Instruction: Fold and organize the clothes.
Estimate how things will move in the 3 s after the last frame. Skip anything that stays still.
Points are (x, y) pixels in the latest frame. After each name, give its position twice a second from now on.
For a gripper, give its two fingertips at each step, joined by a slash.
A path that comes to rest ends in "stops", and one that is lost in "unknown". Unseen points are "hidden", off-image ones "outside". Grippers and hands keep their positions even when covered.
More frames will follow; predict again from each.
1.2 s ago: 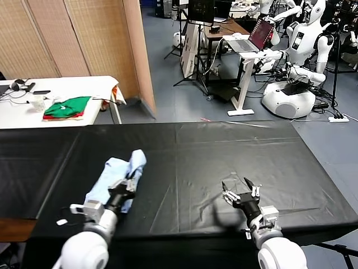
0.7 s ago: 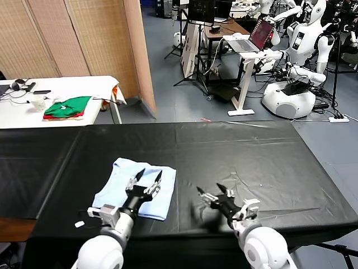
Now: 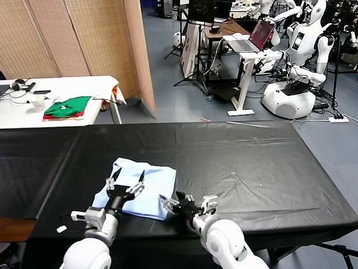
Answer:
light blue shirt: (138, 190) (144, 190) (156, 188) (168, 187) (175, 186) stops
robot's left gripper: (125, 168)/(149, 171) (115, 170)/(139, 173) (112, 175)/(136, 176) (110, 176)/(134, 176) (104, 185)/(128, 185) (99, 199)/(125, 198) (101, 213)/(126, 214)
robot's right gripper: (180, 192)/(161, 196) (170, 194)/(168, 194) (201, 182)/(199, 182) (227, 179)/(208, 182) (244, 178)/(221, 182) (273, 194)/(245, 197) (279, 229)/(249, 228)

